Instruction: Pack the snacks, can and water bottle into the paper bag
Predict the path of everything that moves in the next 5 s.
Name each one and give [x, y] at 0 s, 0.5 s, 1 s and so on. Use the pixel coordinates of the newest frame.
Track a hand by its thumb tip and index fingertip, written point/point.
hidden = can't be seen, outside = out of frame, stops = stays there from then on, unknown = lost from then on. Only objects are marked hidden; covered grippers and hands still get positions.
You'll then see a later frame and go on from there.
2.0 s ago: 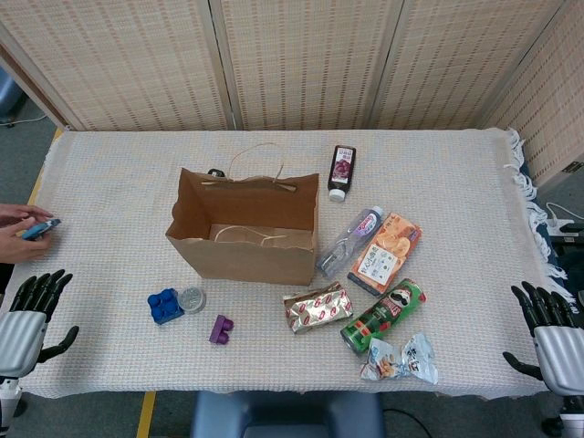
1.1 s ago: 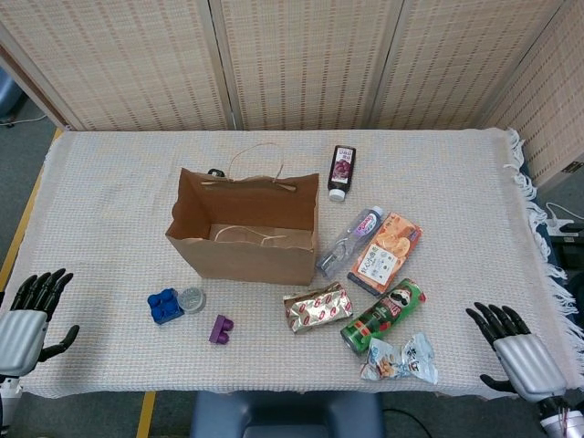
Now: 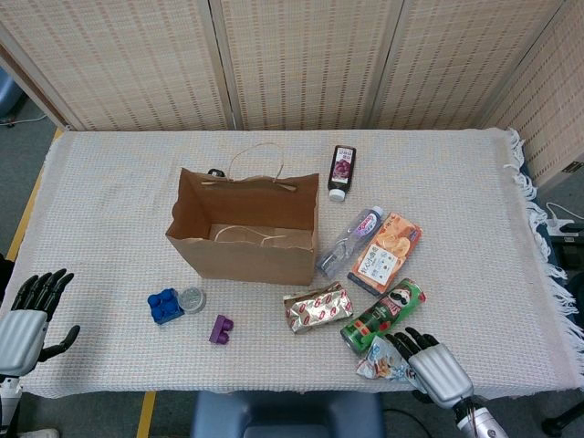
light blue snack pouch: [395, 360] [393, 361] [391, 364] [414, 326] [401, 259] [347, 198] [276, 178] [253, 205] [291, 234] stops
right robot hand: [412, 393]/[386, 336] [409, 394]/[383, 339] [404, 383]/[388, 348] [431, 343]/[430, 320] [422, 279]/[426, 260] [365, 216]/[367, 195] [290, 192]/[285, 162] [260, 212]/[246, 167] [319, 204]/[302, 135] [407, 275]/[378, 214] [415, 344]/[370, 297]

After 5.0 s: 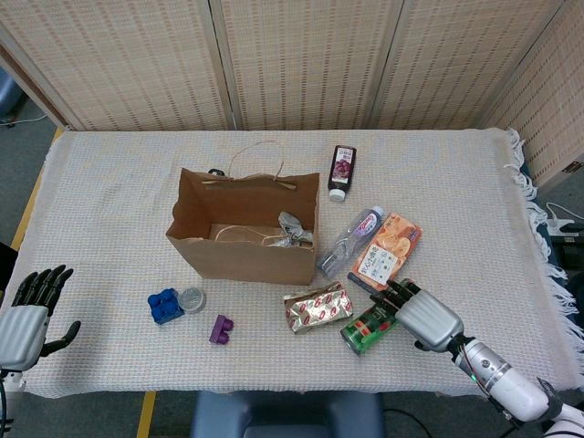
green chips can: [382, 317] [382, 317] [393, 322] [410, 288] [391, 225] [301, 184] [265, 193] [255, 213] [250, 219] stops
right robot hand: [415, 344]/[370, 297] [399, 346]/[356, 301] [390, 342]/[363, 309] [401, 310]/[385, 275] [380, 251]/[374, 210] [291, 215]/[285, 167] [254, 218]/[251, 174] [245, 234]/[237, 180] [273, 220]/[264, 157] [371, 242]/[359, 177] [418, 295]/[389, 239]

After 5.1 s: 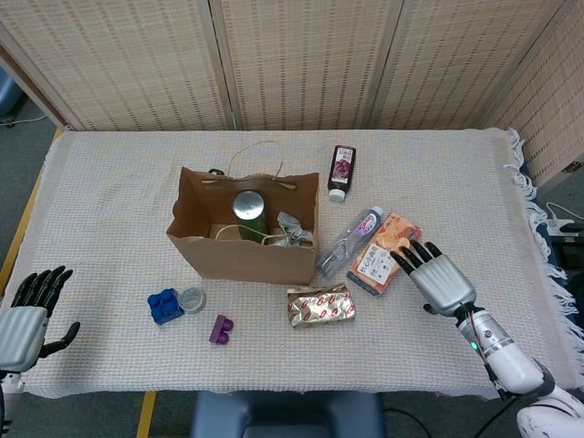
orange and blue biscuit box: [385, 254] [385, 254] [385, 254] [385, 254] [385, 262] [384, 263] [399, 256] [428, 182] [386, 136] [290, 165] [271, 183]
right robot hand: [424, 307]/[391, 253] [408, 294]/[379, 243] [396, 287]/[371, 238] [389, 287]/[365, 238] [389, 291]/[360, 245] [387, 289]/[361, 243] [402, 285]/[380, 241] [427, 227]/[418, 163] [384, 201]/[364, 123] [278, 225]/[259, 148] [260, 231]/[241, 170]

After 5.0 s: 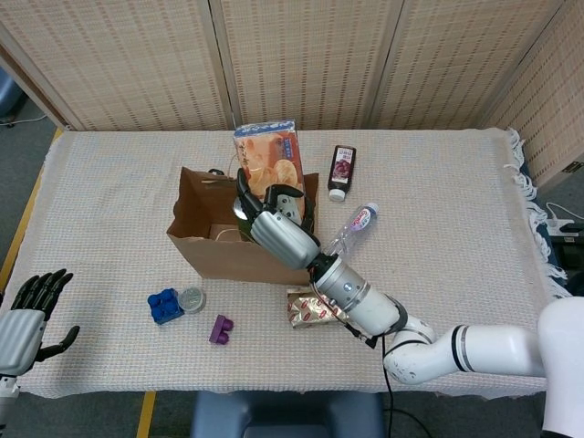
orange and blue biscuit box: [271, 183] [279, 181] [279, 186] [279, 176] [277, 174] [272, 198] [286, 218] stops
right robot hand: [260, 231]/[241, 170] [270, 230]/[250, 165] [268, 233]/[246, 170] [268, 230]/[244, 164] [267, 224]/[240, 158] [261, 231]/[226, 169] [286, 231]/[249, 169] [343, 249]/[314, 185] [387, 305]/[347, 255] [361, 338]/[321, 293] [342, 335]/[309, 295]

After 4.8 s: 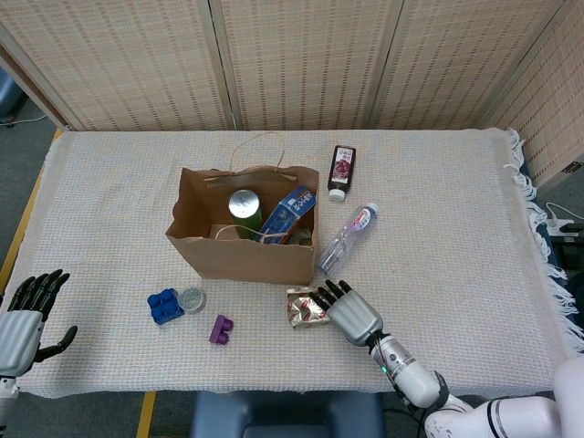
gold foil snack pack: [320, 306] [320, 310] [343, 298] [362, 243] [308, 203] [263, 199] stops
right robot hand: [348, 338]/[310, 295] [333, 331]/[307, 296] [356, 318]/[335, 281] [374, 267]/[360, 225] [322, 226]/[308, 185] [272, 220]/[253, 169] [276, 220]/[254, 154] [337, 221]/[313, 155] [397, 257]/[368, 200] [373, 266]/[347, 221] [361, 262]/[338, 221]

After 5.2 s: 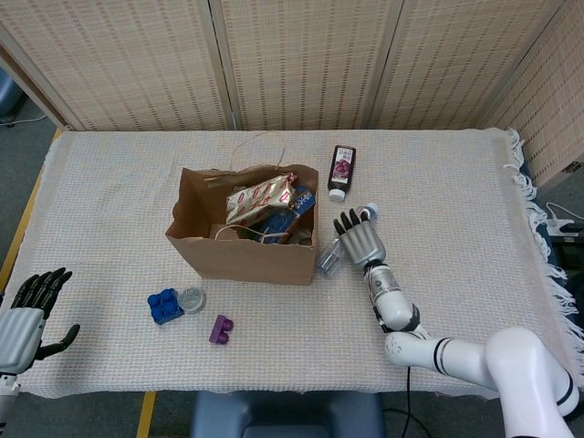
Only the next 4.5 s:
gold foil snack pack: [260, 199] [260, 199] [260, 199] [260, 199] [260, 199] [260, 199] [260, 199] [260, 199] [263, 204] [270, 227]
clear water bottle: [347, 241] [349, 247] [361, 239] [405, 183] [343, 150] [251, 161] [232, 165] [233, 166] [233, 178] [210, 217]
right robot hand: [356, 261]/[335, 221] [352, 265]/[335, 234] [370, 258]/[349, 222] [404, 201]/[397, 161] [334, 190]/[318, 143] [273, 183]/[233, 141] [257, 182]/[211, 159] [260, 182]/[212, 162] [264, 184]/[206, 163] [266, 185]/[202, 159]

